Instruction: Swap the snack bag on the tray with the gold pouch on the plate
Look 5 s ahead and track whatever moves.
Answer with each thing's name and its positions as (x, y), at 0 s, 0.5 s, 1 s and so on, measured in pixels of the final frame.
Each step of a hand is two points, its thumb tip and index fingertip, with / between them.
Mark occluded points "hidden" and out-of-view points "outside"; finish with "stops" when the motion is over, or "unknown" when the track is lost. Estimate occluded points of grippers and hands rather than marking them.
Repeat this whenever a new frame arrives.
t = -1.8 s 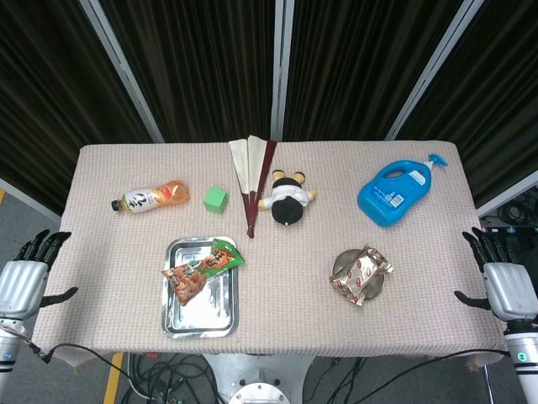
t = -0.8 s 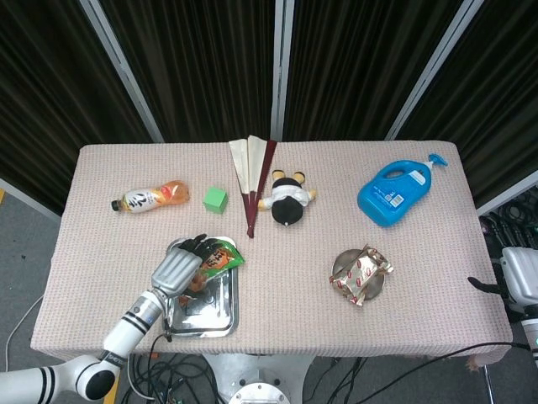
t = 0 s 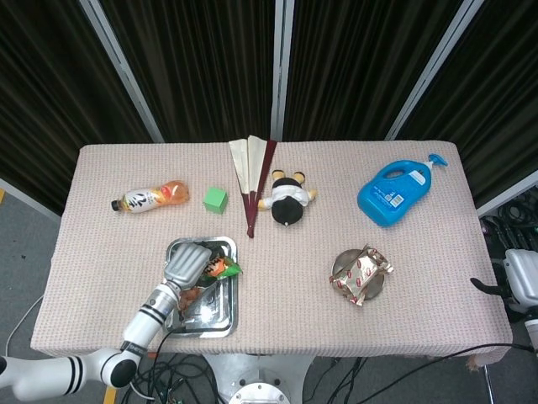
green and orange snack bag: (203, 277) (216, 270) (258, 249) (268, 244) stops
gold foil pouch: (361, 275) (361, 275) (361, 275) (361, 275) (361, 275) (361, 275) (361, 276) (361, 279) (327, 290) (294, 298) (276, 302)
left robot hand: (214, 281)/(222, 254) (225, 268)/(235, 244) (266, 248)/(274, 222) (264, 240)/(275, 201) (204, 238)/(208, 185) (109, 251)/(97, 194) (86, 273)/(68, 217) (81, 283)/(62, 227) (74, 285)/(53, 231) (67, 288)/(44, 233) (63, 289)/(39, 235)
right robot hand: (471, 279)/(482, 219) (475, 276)/(489, 220) (480, 275)/(498, 219) (472, 274)/(487, 217) (446, 275)/(445, 220) (397, 282)/(374, 235) (366, 291)/(343, 253) (364, 293)/(346, 261) (332, 299)/(311, 269) (294, 305)/(269, 273) (274, 295)/(246, 262)

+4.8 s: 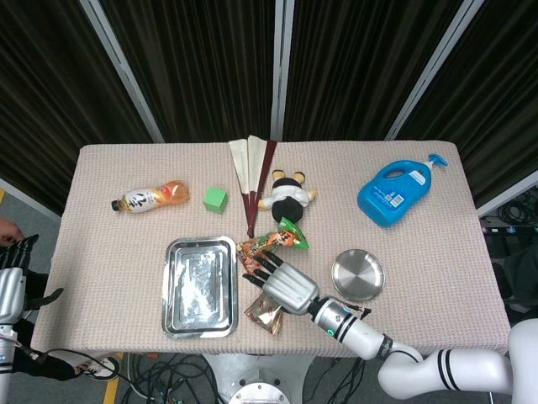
green and orange snack bag: (272, 246) (272, 246) (272, 246) (273, 241) (321, 239) (354, 263) (357, 268) stops
left robot hand: (63, 289)/(39, 235) (63, 289)/(39, 235) (65, 290)/(39, 236) (66, 290)/(42, 236) (74, 289)/(54, 234) (75, 295)/(57, 240) (80, 296)/(66, 241) (140, 302)/(146, 245) (207, 316)/(236, 277) (262, 320)/(290, 306) (276, 315)/(303, 310)
right robot hand: (271, 308)/(243, 275) (278, 274)/(250, 242) (265, 257)/(244, 226) (269, 254)/(254, 233) (325, 252)/(309, 229) (356, 274)/(345, 251) (357, 269)/(339, 224) (392, 235)/(390, 176) (425, 219)/(439, 156) (452, 215)/(483, 150) (460, 215)/(491, 151)

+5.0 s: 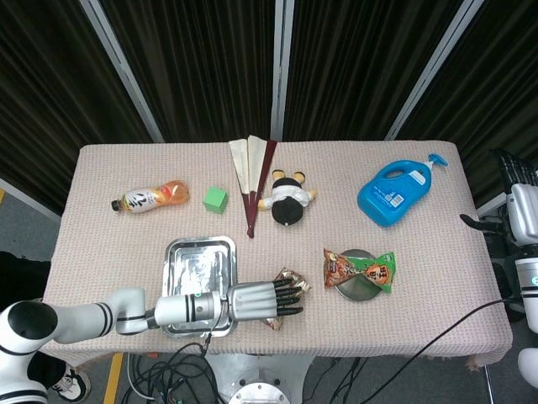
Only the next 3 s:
gold foil pouch: (279, 299) (283, 294) (280, 289) (263, 281) (231, 266) (211, 277) (209, 276)
left robot hand: (276, 315)/(303, 310) (284, 317)/(307, 316) (279, 317)/(293, 317) (264, 310)/(278, 308) (234, 295)/(250, 287) (204, 294)/(225, 271) (138, 260)/(167, 219)
right robot hand: (460, 215)/(491, 151) (463, 212)/(497, 148) (462, 211)/(496, 147) (459, 211)/(493, 147) (455, 212)/(487, 148) (453, 220)/(484, 156) (461, 243)/(484, 178)

